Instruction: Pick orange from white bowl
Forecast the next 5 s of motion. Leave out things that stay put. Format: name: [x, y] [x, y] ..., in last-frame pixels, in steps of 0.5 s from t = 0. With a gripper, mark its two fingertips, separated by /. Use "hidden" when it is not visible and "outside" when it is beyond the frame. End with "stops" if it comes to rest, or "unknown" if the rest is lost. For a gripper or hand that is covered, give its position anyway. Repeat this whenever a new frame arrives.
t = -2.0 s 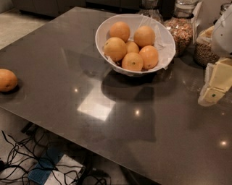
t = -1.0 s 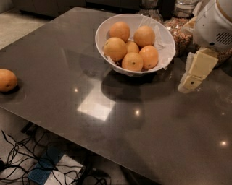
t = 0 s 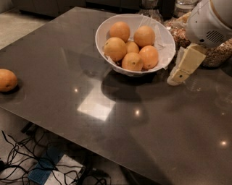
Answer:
robot gripper: [171, 83]/[174, 24] [167, 73]/[175, 20] [163, 63]/[176, 16] [160, 57]/[175, 16] [159, 56]/[170, 22] [159, 57]/[172, 22] [161, 59]/[174, 20] [159, 55]/[167, 25] [157, 55]/[167, 27] [155, 57]/[165, 31] [151, 61]/[160, 35]

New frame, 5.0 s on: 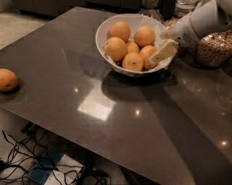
orange: [148, 57] [148, 57] [148, 56] [146, 56] [145, 55] [144, 56] [144, 56] [144, 54] [145, 51] [146, 55] [147, 57]
yellowish orange: [144, 37] [144, 36] [143, 36] [142, 36] [141, 35] [141, 36] [141, 36] [141, 36] [142, 37] [144, 52] [144, 56]
robot gripper: [151, 61]/[160, 35] [147, 64]/[156, 39] [145, 66]/[153, 42] [143, 67]/[150, 44] [141, 67]/[149, 44] [140, 65]/[149, 45] [140, 65]/[149, 45] [141, 63]/[149, 43] [142, 57]/[148, 39] [148, 42]/[149, 33] [150, 36]/[150, 31]

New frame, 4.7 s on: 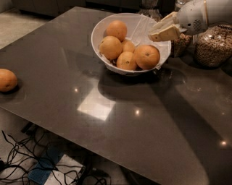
robot gripper: [149, 37]/[149, 31] [150, 36]/[150, 31] [150, 35]/[150, 31] [151, 42]/[152, 31] [153, 49]/[155, 32] [153, 56]/[156, 35] [152, 65]/[154, 43] [148, 69]/[151, 46] [144, 69]/[148, 45] [142, 68]/[146, 46] [143, 66]/[147, 43]

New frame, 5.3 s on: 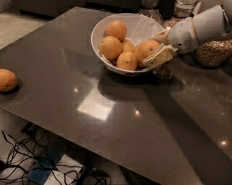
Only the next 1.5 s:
orange: [149, 52] [152, 44] [155, 37] [155, 37]
robot gripper: [144, 63]/[148, 41] [147, 55]/[152, 32] [150, 49]/[154, 26] [150, 49]/[154, 26]

